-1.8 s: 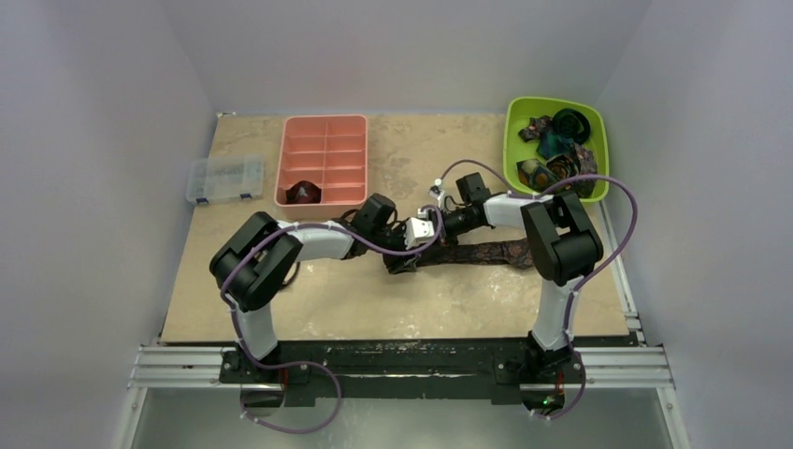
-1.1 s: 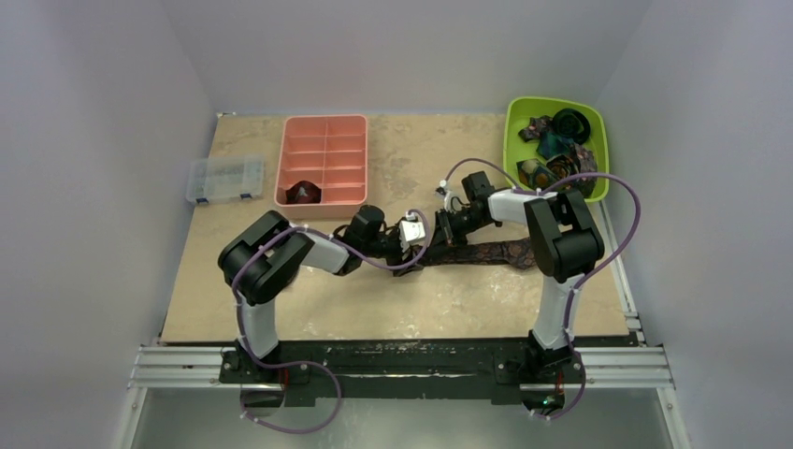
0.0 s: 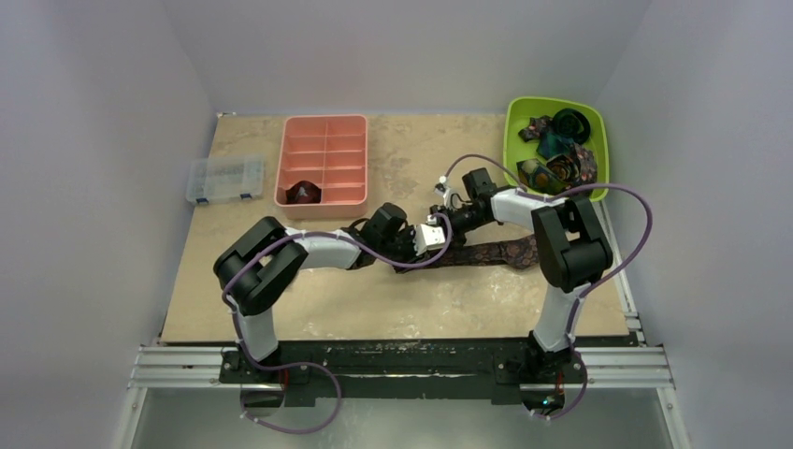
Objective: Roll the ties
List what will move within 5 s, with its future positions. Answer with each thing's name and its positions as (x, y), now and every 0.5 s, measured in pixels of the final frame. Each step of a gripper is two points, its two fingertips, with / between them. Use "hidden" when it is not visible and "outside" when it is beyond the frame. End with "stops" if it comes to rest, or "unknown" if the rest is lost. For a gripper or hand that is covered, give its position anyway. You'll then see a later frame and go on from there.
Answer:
robot's left gripper: (419, 258)/(421, 267) (418, 254)/(423, 271) (424, 250)/(430, 274) (436, 255)/(439, 265) (424, 259)/(427, 269) (425, 259)/(427, 269) (420, 253)/(425, 272) (437, 253)/(442, 270) (436, 259)/(438, 269) stops
robot's right gripper: (421, 254)/(428, 255) (431, 257)/(431, 257) (441, 259)/(441, 259) (439, 259)/(439, 259) (436, 254)/(442, 254) (426, 259)/(429, 260) (441, 263)/(441, 263) (442, 263)/(442, 263) (438, 260)/(442, 261) (426, 258)/(433, 260) (434, 261)/(434, 261)

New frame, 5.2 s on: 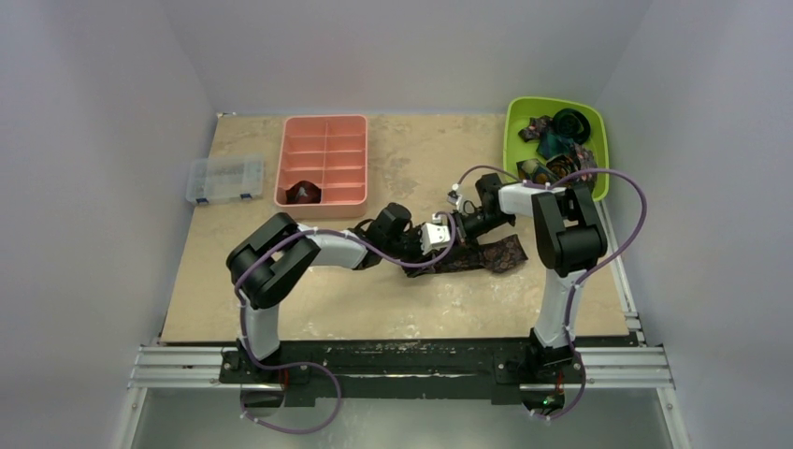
dark patterned tie: (471, 257) (473, 258) (472, 258) (466, 260) (467, 260) (487, 260) stops
robot's right gripper: (439, 262)/(439, 262) (449, 265)/(449, 265) (449, 265)/(449, 265) (453, 246)/(462, 244) (469, 261)/(474, 260) (551, 240)/(560, 237) (521, 257)/(529, 252) (531, 275)/(541, 271) (526, 277)/(538, 274) (535, 273)/(535, 273) (533, 253)/(533, 253)

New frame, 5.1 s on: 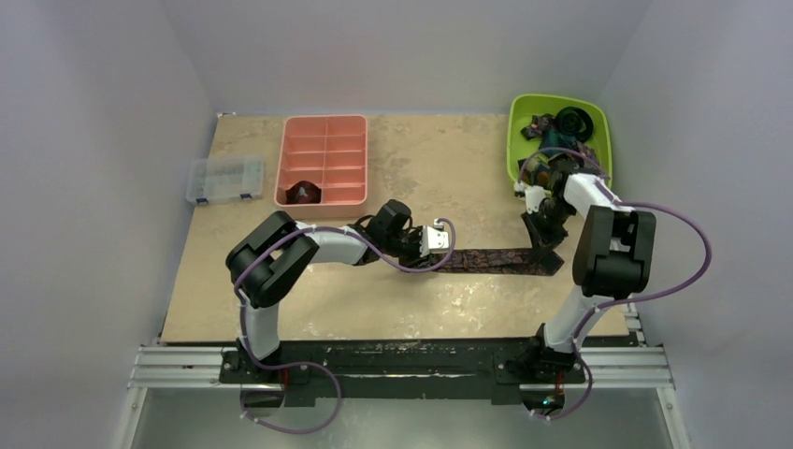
dark patterned tie: (487, 260) (487, 260) (487, 260) (487, 260) (487, 260) (487, 260) (487, 260) (488, 260) (480, 260) (471, 259) (466, 259)
robot's right gripper: (535, 258)/(535, 258) (539, 268)/(540, 267) (529, 242)/(537, 240) (460, 253)/(468, 255) (430, 252)/(436, 254) (434, 254)/(434, 254) (439, 254)/(439, 254) (441, 253)/(441, 253) (434, 247)/(443, 248) (440, 261)/(443, 262) (439, 259)/(441, 260)

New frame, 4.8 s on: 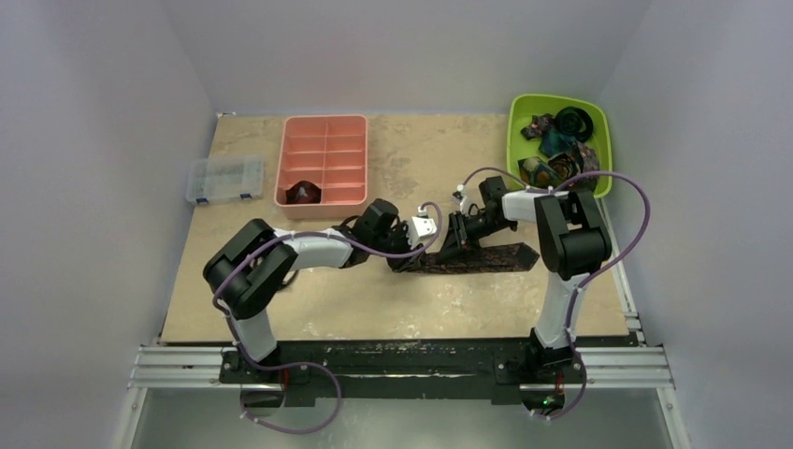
robot's left gripper: (416, 256)/(419, 265) (410, 262)/(412, 271) (411, 260)/(413, 269) (412, 259)/(415, 268) (412, 259)/(414, 268) (413, 263)/(414, 272) (412, 265)/(413, 274) (411, 264)/(413, 273) (411, 264)/(413, 273) (411, 259)/(416, 280) (400, 233)/(413, 262)
robot's right gripper: (439, 260)/(441, 261) (440, 257)/(442, 258) (441, 252)/(444, 252) (445, 253)/(448, 253) (446, 255)/(448, 255) (447, 255)/(448, 255) (442, 246)/(449, 247) (422, 253)/(430, 256) (415, 262)/(419, 263) (419, 265)/(419, 265) (424, 267)/(424, 267)

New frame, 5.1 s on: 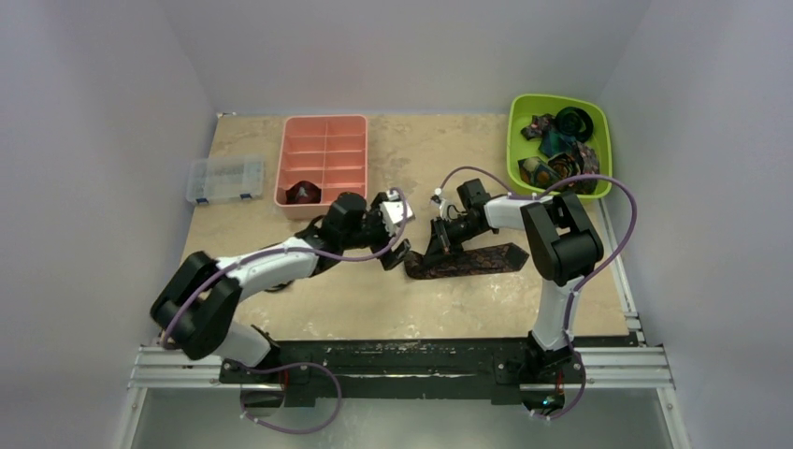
robot's left gripper: (398, 225)/(413, 255) (404, 235)/(416, 262) (418, 256)/(422, 270) (422, 263)/(424, 273) (426, 259)/(427, 269) (427, 260)/(427, 269) (419, 256)/(422, 278) (423, 255)/(428, 277) (429, 262)/(430, 272) (420, 258)/(422, 269) (420, 258)/(422, 268)
robot's right gripper: (424, 267)/(424, 267) (425, 266)/(425, 266) (426, 266)/(426, 266) (432, 258)/(437, 258) (436, 261)/(444, 263) (432, 262)/(433, 262) (438, 266)/(438, 266) (437, 268)/(437, 268) (435, 266)/(435, 266) (432, 252)/(440, 253) (427, 257)/(428, 257)

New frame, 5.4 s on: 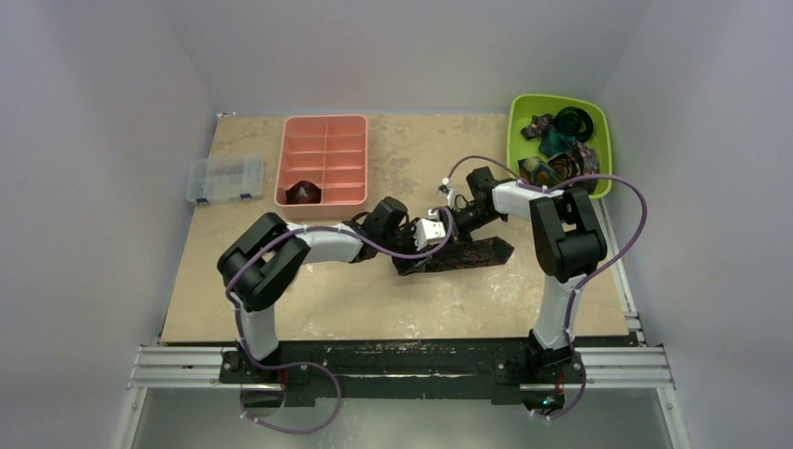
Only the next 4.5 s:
robot's left gripper: (419, 252)/(423, 269) (429, 249)/(434, 269) (436, 253)/(439, 264) (426, 255)/(427, 266) (426, 254)/(427, 266) (424, 249)/(427, 270) (428, 249)/(433, 272) (441, 249)/(443, 272) (438, 257)/(439, 269) (434, 258)/(435, 269)
robot's right gripper: (432, 258)/(432, 258) (440, 259)/(440, 259) (441, 258)/(441, 258) (443, 250)/(451, 252) (431, 252)/(437, 254) (438, 259)/(438, 259) (447, 264)/(447, 264) (447, 265)/(447, 265) (446, 258)/(451, 259) (453, 259)/(455, 260)

